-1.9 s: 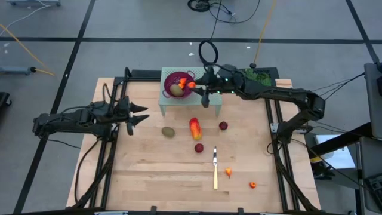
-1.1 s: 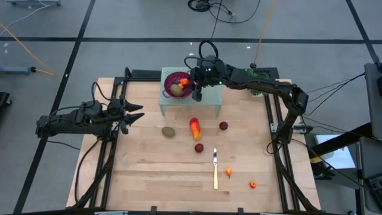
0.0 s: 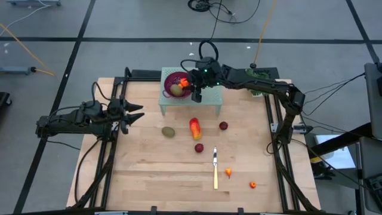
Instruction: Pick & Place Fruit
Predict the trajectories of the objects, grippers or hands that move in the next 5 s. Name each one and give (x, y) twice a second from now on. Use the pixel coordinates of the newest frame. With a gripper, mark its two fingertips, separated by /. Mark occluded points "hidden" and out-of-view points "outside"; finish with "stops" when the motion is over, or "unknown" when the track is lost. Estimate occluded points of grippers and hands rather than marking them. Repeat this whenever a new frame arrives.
robot's right gripper: (183, 87)/(184, 82) (183, 87)/(184, 81) (183, 84)/(184, 79) (192, 91)/(192, 90) (203, 122)/(203, 122) (219, 153)/(219, 153) (239, 176)/(239, 176) (254, 189)/(256, 187) (255, 191)/(260, 186) (253, 189)/(260, 184) (250, 186)/(257, 182)

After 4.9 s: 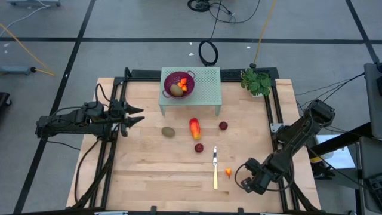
small red-orange pepper: hidden hidden hidden hidden hidden hidden (234, 150) (233, 136) (230, 121) (223, 104) (215, 92)
robot's right gripper: (250, 187)/(257, 183) (251, 186)/(257, 182) (250, 185)/(254, 182) (252, 186)/(255, 184) (249, 184)/(253, 182) (241, 172)/(243, 171) (233, 147)/(234, 146) (236, 132)/(237, 129) (227, 120)/(228, 116) (218, 102)/(220, 99) (218, 92)/(220, 88)

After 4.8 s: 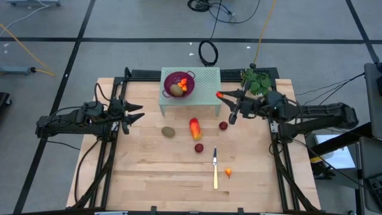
small red-orange pepper: (219, 94) (210, 88) (201, 82) (190, 79) (186, 82) (185, 84) (186, 90) stops
robot's right gripper: (218, 95)/(220, 92) (213, 89)/(214, 86) (199, 81)/(199, 78) (187, 79)/(188, 76) (184, 83)/(184, 80) (183, 85)/(183, 82) (183, 86)/(183, 82) (186, 84)/(186, 82) (200, 107)/(200, 107) (206, 137)/(206, 137) (216, 159)/(216, 159)

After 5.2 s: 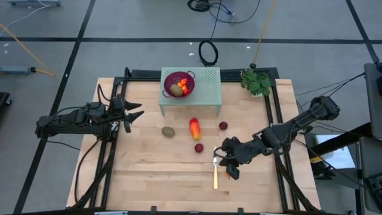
robot's right gripper: (219, 164)/(219, 164) (225, 171)/(225, 171) (231, 169)/(231, 169) (233, 171)/(233, 171) (231, 174)/(233, 174) (227, 173)/(234, 172) (225, 174)/(232, 173) stops

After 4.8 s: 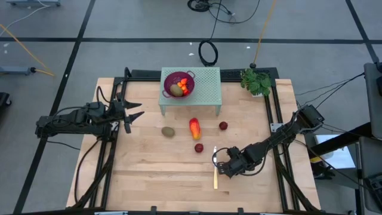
small yellow-orange pepper: hidden hidden hidden (205, 111) (206, 88) (209, 79) (212, 72) (205, 71) (199, 70) (192, 69) (188, 70)
robot's right gripper: (226, 172)/(231, 172) (221, 165)/(226, 166) (209, 146)/(212, 146) (202, 110)/(204, 109) (204, 89)/(204, 88) (207, 79)/(207, 78) (210, 72)/(211, 70) (206, 66)/(207, 64) (191, 70)/(192, 66) (191, 71)/(191, 66) (187, 69)/(188, 65)

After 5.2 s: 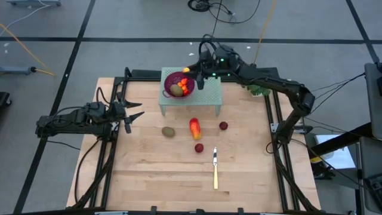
small yellow-orange pepper: (186, 70) (182, 76) (184, 79) (185, 80) (186, 81) (187, 83) (188, 86) stops
robot's right gripper: (184, 72)/(185, 69) (180, 78)/(181, 75) (183, 82)/(184, 78) (183, 83)/(184, 79) (184, 84)/(185, 80) (183, 85)/(184, 80) (184, 82)/(185, 77) (196, 88)/(196, 88) (208, 104)/(208, 104) (223, 120)/(223, 120) (229, 131)/(229, 131)

